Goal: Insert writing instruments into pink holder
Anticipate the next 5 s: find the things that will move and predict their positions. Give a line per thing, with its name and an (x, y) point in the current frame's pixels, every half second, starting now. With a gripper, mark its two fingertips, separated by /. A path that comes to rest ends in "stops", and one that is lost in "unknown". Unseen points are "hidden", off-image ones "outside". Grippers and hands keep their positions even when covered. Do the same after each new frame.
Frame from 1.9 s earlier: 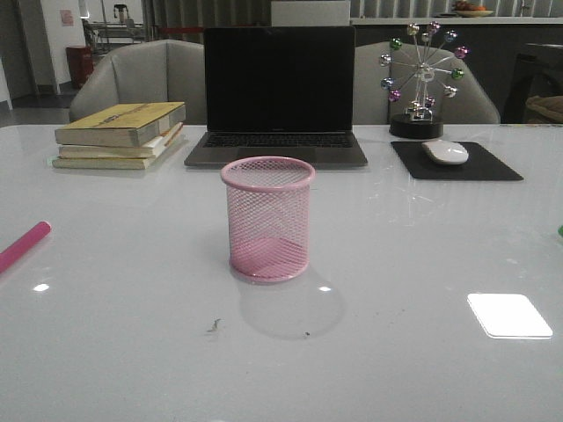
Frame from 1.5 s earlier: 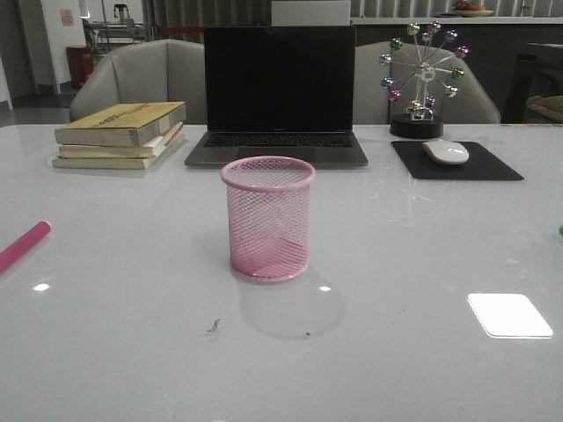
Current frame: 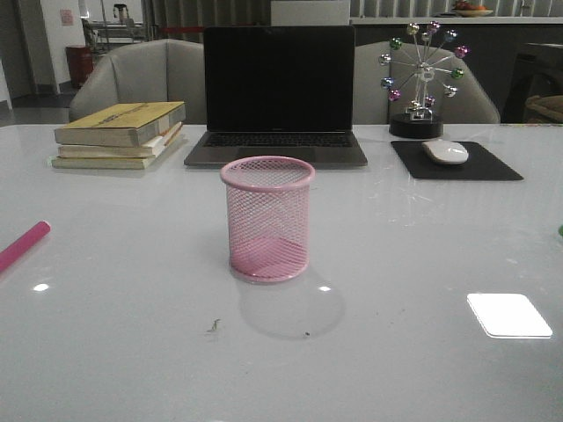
green marker pen: (561, 231) (561, 231) (561, 231) hidden hidden hidden (538, 107) (393, 76) (286, 104) (269, 182) (259, 198)
robot's right gripper: outside outside outside (559, 240)/outside (549, 248)/outside (560, 240)/outside (520, 93)/(550, 93) outside (260, 43)/(288, 41) (249, 158)/(288, 149) (298, 49)/(345, 44)

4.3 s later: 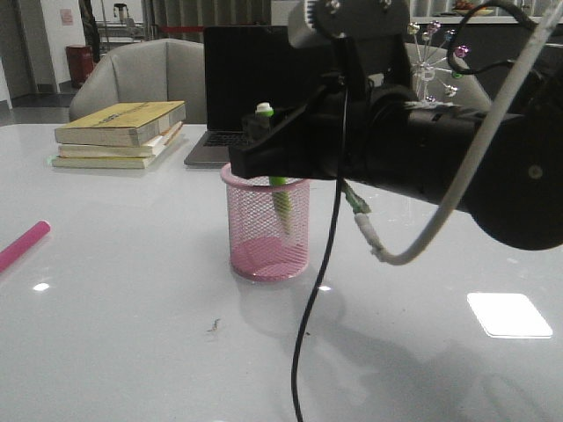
green marker pen: (276, 171) (259, 198) stops
pink marker pen: (19, 249) (19, 249) (19, 249) (19, 249) (19, 249) (19, 249) (19, 249) (19, 249) (16, 249) (8, 249) (13, 182)
robot's left gripper: outside outside outside outside outside outside/(11, 171) outside/(33, 222) (6, 233)/(53, 234) (13, 238)/(46, 239) (19, 239)/(37, 240) (11, 195)/(30, 195)
robot's right gripper: (253, 128)/(281, 122) (256, 92)/(299, 86) outside outside outside stops

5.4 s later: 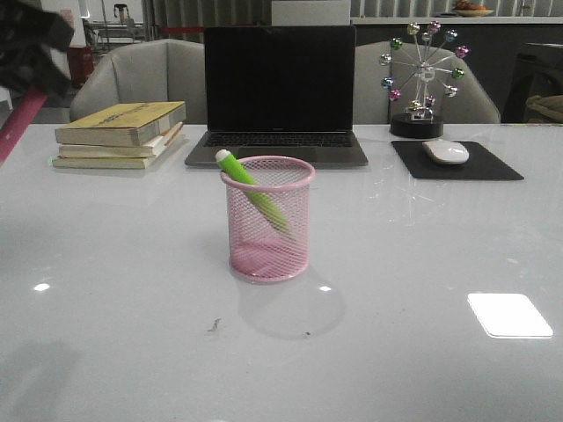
pink marker pen: (18, 125) (126, 123) (234, 122) (286, 145) (288, 170) (281, 188) (274, 202) stops
robot's left gripper: (42, 87)/(62, 88) outside (280, 42)/(301, 43) (288, 97)/(307, 100) (295, 72)/(330, 77) outside outside stops

